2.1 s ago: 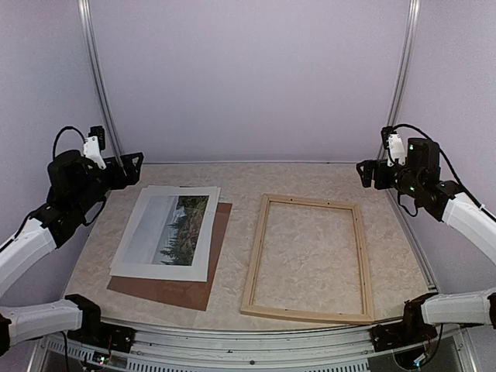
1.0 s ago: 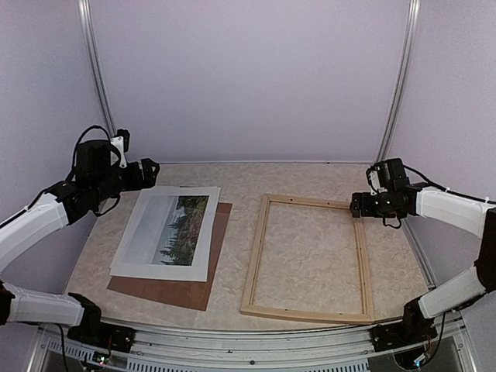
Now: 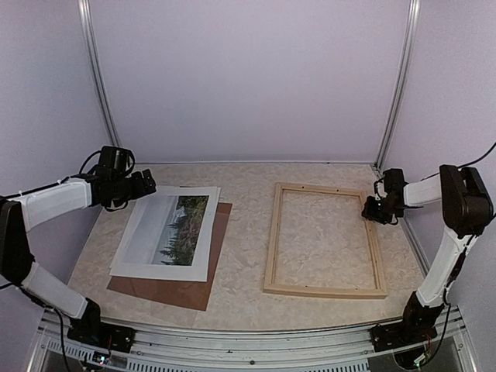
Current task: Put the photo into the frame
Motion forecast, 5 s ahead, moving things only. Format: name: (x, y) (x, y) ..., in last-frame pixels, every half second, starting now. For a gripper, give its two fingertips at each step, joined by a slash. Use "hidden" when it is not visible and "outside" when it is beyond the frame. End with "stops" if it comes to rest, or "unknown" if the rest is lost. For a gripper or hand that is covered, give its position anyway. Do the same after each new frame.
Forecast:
clear plastic sheet: (168, 247) (168, 247) (168, 247) (176, 250) (190, 256) (195, 257) (196, 257) (198, 257) (199, 255) (198, 253) (196, 247)
landscape photo with white mat: (168, 232) (168, 232) (168, 232) (175, 234) (186, 238) (191, 239) stops
brown backing board: (174, 248) (174, 248) (174, 248) (181, 250) (194, 253) (199, 254) stops
robot's left gripper: (129, 193)/(154, 183) (129, 225)/(153, 216) (126, 238)/(151, 229) (132, 244)/(157, 236) (148, 254)/(167, 247) (147, 259)/(168, 252) (150, 260)/(168, 255) (152, 260)/(170, 254) (159, 256)/(173, 249) (162, 246)/(173, 238) (168, 240)/(169, 240)
robot's right gripper: (364, 214)/(370, 216) (362, 199)/(384, 206) (300, 213)/(323, 210) (267, 239)/(289, 233) (239, 252)/(261, 246) (234, 252)/(257, 249) (231, 251)/(253, 248) stops

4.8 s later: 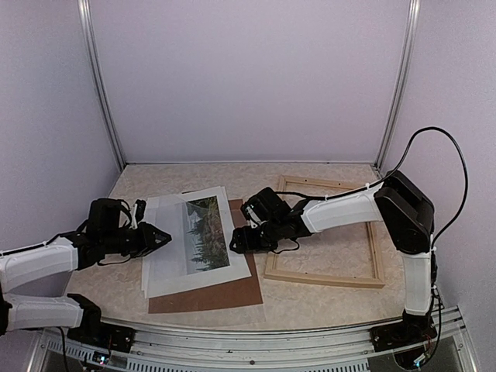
wooden picture frame: (324, 230) (324, 230) (325, 230) (323, 232) (319, 235) (305, 238) (293, 240) (292, 240) (291, 240) (290, 240) (287, 242)
clear plastic sheet: (197, 251) (193, 238) (190, 225) (185, 213) (178, 200) (165, 186) (167, 184) (191, 182) (215, 181) (240, 179) (259, 183)
landscape photo with white mat: (193, 239) (193, 239) (193, 239) (193, 239) (193, 239) (191, 239) (180, 236) (179, 235) (178, 235) stops
brown backing board: (201, 253) (201, 253) (201, 253) (201, 253) (201, 253) (199, 253) (188, 252) (187, 252) (186, 251) (184, 251) (181, 251)
robot's left gripper: (167, 240)/(170, 237) (166, 228)/(166, 228) (159, 192)/(159, 192) (157, 182)/(157, 182) (157, 168)/(157, 168) (146, 152)/(146, 152) (141, 150)/(141, 150) (150, 139)/(150, 139) (192, 141)/(192, 141) (226, 153)/(226, 153) (234, 155)/(234, 155)
robot's right gripper: (231, 248)/(252, 247) (240, 243)/(265, 240) (265, 226)/(290, 223) (268, 236)/(283, 233) (262, 252)/(275, 249) (245, 262)/(263, 260) (220, 259)/(243, 257) (251, 235)/(280, 232) (320, 236)/(347, 235) (332, 246)/(349, 246) (328, 256)/(341, 257)

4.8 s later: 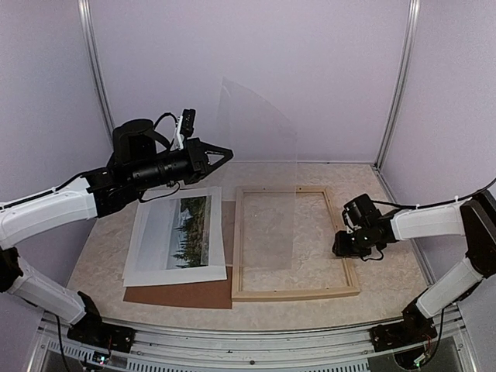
wooden picture frame: (289, 240) (283, 244) stops
clear plastic sheet: (255, 179) (265, 190) (280, 205) (286, 229) (288, 244) (284, 244) stops
robot's left gripper: (231, 154)/(231, 154) (239, 157)/(239, 157) (269, 171)/(269, 171) (284, 205)/(284, 205) (267, 218)/(267, 218) (259, 219)/(259, 219) (253, 220)/(253, 220) stops
robot's right gripper: (333, 249)/(346, 250) (320, 258)/(343, 261) (361, 219)/(386, 227) (365, 217)/(390, 224) (362, 221)/(386, 227) (358, 226)/(381, 231) (356, 227)/(379, 231) (354, 228)/(376, 232) stops

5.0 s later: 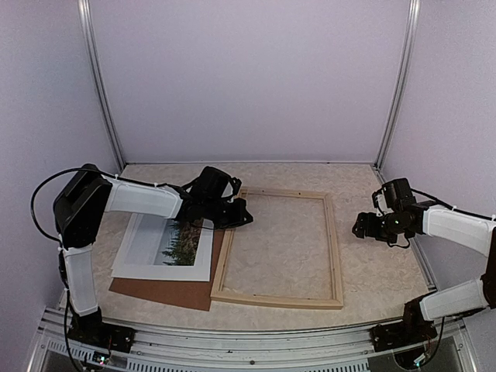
clear plastic sheet: (281, 244) (281, 244) (281, 244) (280, 243) (279, 243) (279, 243) (279, 242) (277, 242) (282, 225) (300, 200) (297, 210)
robot's left gripper: (251, 219)/(251, 219) (250, 218)/(250, 218) (250, 217)/(250, 217) (250, 215)/(250, 215) (249, 216)/(249, 216) (252, 214)/(252, 214) (253, 214)/(256, 213) (252, 214)/(252, 214) (260, 188)/(260, 188) (281, 171)/(281, 171) (285, 166)/(285, 166)

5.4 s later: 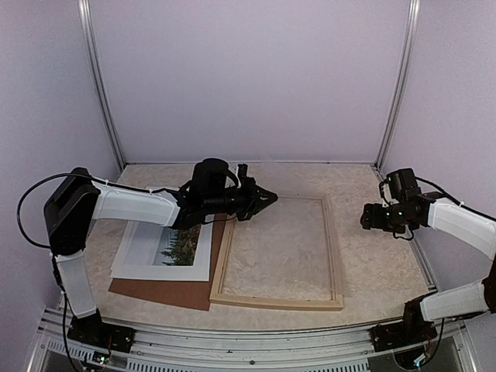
clear plastic sheet: (288, 230) (281, 233) (282, 242) (282, 244) stops
robot's left gripper: (276, 197)/(276, 197) (263, 203)/(263, 203) (262, 213)/(262, 213) (259, 216)/(259, 216) (257, 215)/(257, 215) (255, 218)/(255, 218) (252, 219)/(252, 219) stops
robot's right gripper: (362, 220)/(386, 224) (362, 219)/(385, 223) (349, 222)/(371, 226) (341, 229)/(363, 231) (340, 229)/(362, 232) (340, 229)/(362, 231) (337, 231)/(359, 233) stops

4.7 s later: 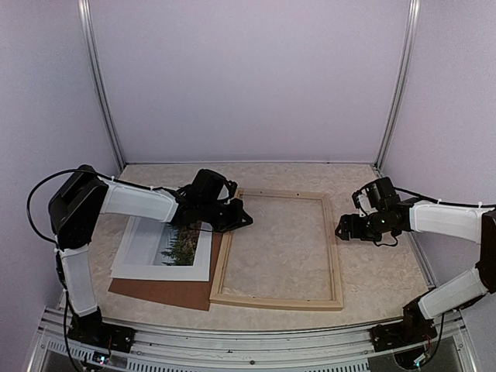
robot's right gripper: (336, 232)/(358, 234) (336, 232)/(358, 234) (336, 232)/(358, 234) (336, 232)/(358, 234) (335, 232)/(357, 234) (335, 233)/(357, 235) (335, 233)/(357, 235) (334, 233)/(356, 235) (315, 233)/(337, 233) (282, 241)/(303, 239) (280, 242)/(301, 240)

